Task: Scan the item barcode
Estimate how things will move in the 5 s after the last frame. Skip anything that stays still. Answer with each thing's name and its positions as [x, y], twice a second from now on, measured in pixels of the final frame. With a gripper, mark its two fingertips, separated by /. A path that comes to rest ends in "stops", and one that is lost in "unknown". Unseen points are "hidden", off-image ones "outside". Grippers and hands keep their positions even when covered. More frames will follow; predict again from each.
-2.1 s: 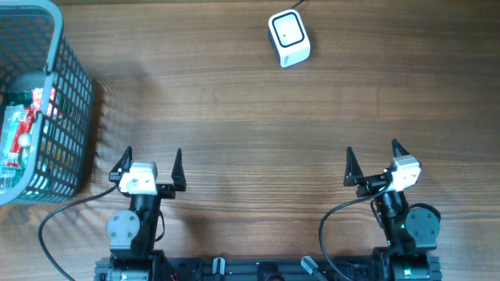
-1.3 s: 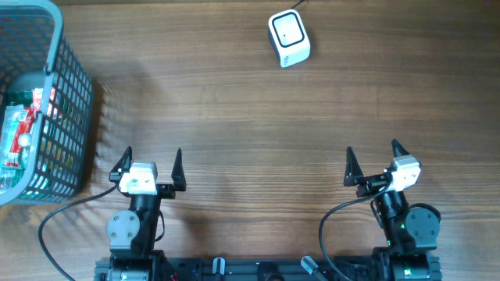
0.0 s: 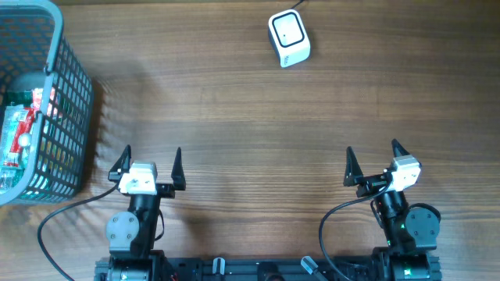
robot's left gripper: [132, 146]/[175, 149] [109, 118]/[164, 130] [123, 34]/[172, 41] outside outside/[19, 109] [9, 149]/[43, 128] [26, 143]/[61, 132] [39, 137]/[54, 134] outside outside/[4, 50] [167, 69]/[179, 68]

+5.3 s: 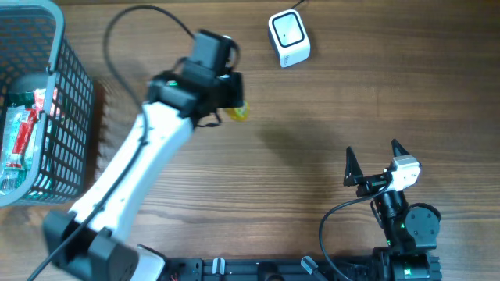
yellow bottle with silver cap: [234, 105] [283, 126] stops
small jar with green lid: [59, 107] [59, 107] [59, 107] hidden [59, 107] [59, 107] [58, 111] [58, 114] hidden [182, 84] [212, 106]
small red tissue pack: [47, 102] [47, 102] [47, 102] hidden [47, 102] [47, 102] hidden hidden hidden [170, 56] hidden
robot's left gripper: [225, 87]/[238, 87] [276, 113]/[290, 114] [270, 112]/[304, 116] [186, 21]/[238, 18] outside [5, 105]/[41, 84] [40, 110]/[73, 95] [53, 108]/[68, 102] outside [85, 44]/[109, 40] [238, 104]/[257, 106]

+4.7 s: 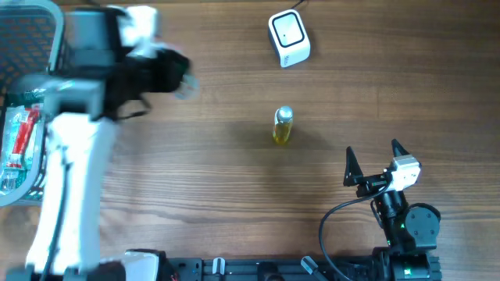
small jar with green lid: [182, 84] [233, 121] [253, 136] [252, 136] [252, 136] [251, 136] [251, 136] [252, 136] [246, 134] [236, 130] [238, 131]
small red tissue pack: [170, 56] hidden hidden hidden hidden hidden hidden hidden hidden hidden [226, 114]
robot's left gripper: [165, 65]/[186, 65] [250, 117]/[268, 120] [244, 118]/[262, 120] [239, 125]/[269, 127] [232, 112]/[267, 113] [234, 127]/[259, 129] [240, 124]/[260, 126] [241, 125]/[256, 126] [228, 125]/[241, 126] [222, 120]/[234, 120] [193, 104]/[205, 102]

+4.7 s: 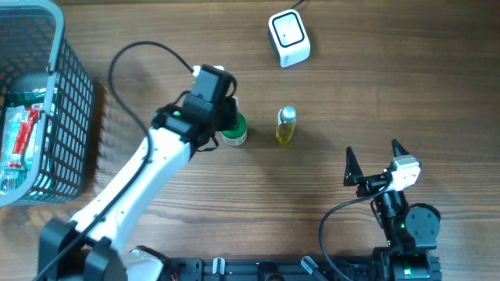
small jar with green lid: [234, 130] [241, 131] [249, 133] [260, 138] [264, 140] stops
small red tissue pack: [227, 108] [225, 119] [226, 127] [234, 135] [231, 143] [228, 144] [228, 144] [228, 144] hidden hidden [220, 127]
robot's left gripper: [216, 109]/[229, 108] [198, 109]/[210, 108] [221, 123]/[233, 123] [235, 129]/[246, 132] [224, 135]/[239, 138] [221, 135]/[235, 136] [234, 112]/[234, 112] [234, 150]/[234, 150] [242, 155]/[243, 155] [215, 143]/[216, 143] [207, 112]/[207, 112]

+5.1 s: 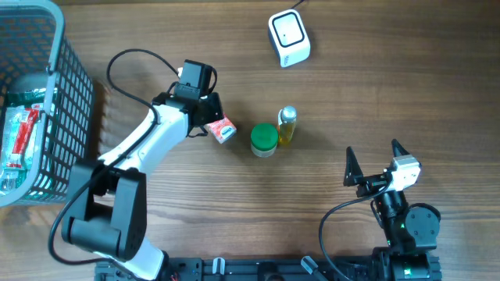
small red tissue pack: [220, 127] [224, 130] [234, 139] [234, 139] [234, 141] stops
robot's left gripper: [210, 110]/[210, 110] [227, 121]/[227, 121] [241, 131]/[241, 131] [229, 124]/[229, 124] [243, 138]/[243, 138] [216, 99]/[219, 99] outside outside/[28, 114] [11, 144]/[50, 136] [16, 142]/[54, 135] [29, 139]/[51, 136]

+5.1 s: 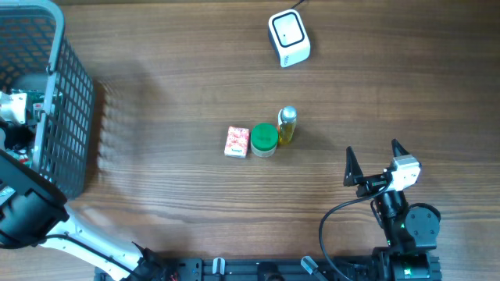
green 3M glove package: [27, 141] [22, 129] [20, 101] [161, 110] [177, 129] [183, 137] stops
red stick sachet: [27, 137] [22, 126] hidden hidden [205, 125] [211, 126] [216, 127] stops
pale teal packet: hidden hidden hidden [152, 109] [166, 126] [172, 133] stops
robot's left gripper: [35, 138]/[45, 137] [23, 121]/[25, 121] outside [163, 99]/[166, 98] [185, 122]/[195, 123] [173, 121]/[209, 125] [108, 101]/[147, 85] [95, 105]/[133, 86] stops
robot's right gripper: [350, 148]/[391, 140] [350, 148]/[391, 140] [350, 148]/[391, 140] [350, 148]/[391, 140] [350, 148]/[391, 140] [350, 148]/[391, 140] [350, 148]/[391, 140] [350, 148]/[391, 140] [344, 152]/[381, 144] [370, 118]/[418, 115] [328, 111]/[359, 112]

